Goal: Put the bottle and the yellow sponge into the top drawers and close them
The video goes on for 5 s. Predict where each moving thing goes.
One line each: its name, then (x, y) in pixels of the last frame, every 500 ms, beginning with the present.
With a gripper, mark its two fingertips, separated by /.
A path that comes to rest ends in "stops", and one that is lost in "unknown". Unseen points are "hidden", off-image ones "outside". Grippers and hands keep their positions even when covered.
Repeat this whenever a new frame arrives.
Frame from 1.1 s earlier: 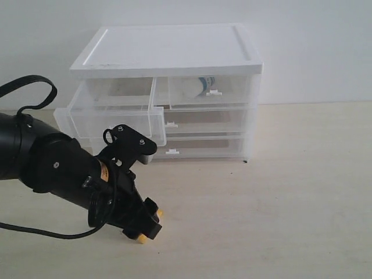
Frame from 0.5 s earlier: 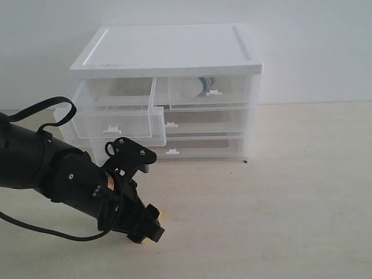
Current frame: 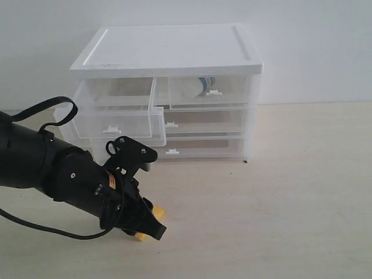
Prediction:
yellow sponge wedge: (147, 220) (149, 217) (148, 180) (106, 88) (107, 91) (115, 95) (118, 115) (119, 119) (119, 119) (120, 115) (122, 106)
small clear plastic drawer: (113, 113) (113, 113) (113, 113) (113, 113) (113, 113) (113, 113) (113, 114) (113, 114) (113, 114) (115, 111) (118, 105)
robot's left gripper: (136, 214)/(152, 225) (131, 211)/(146, 229) (130, 158)/(134, 190) (91, 69)/(92, 93) (97, 77)/(98, 96) (105, 84)/(107, 102) (112, 74)/(116, 98) (102, 54)/(106, 61) (83, 131)/(84, 132) (104, 137)/(105, 138) (114, 114)/(116, 115)

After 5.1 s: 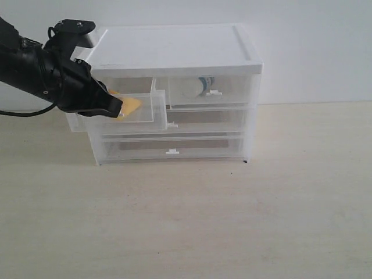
yellow sponge wedge: (123, 104) (127, 92) (129, 90) stops
small clear plastic drawer: (119, 103) (125, 95) (128, 91) stops
robot's left gripper: (115, 109)/(117, 110) (113, 95)/(115, 96) (118, 93)/(120, 93) (89, 73)/(91, 74) outside outside outside outside outside stops

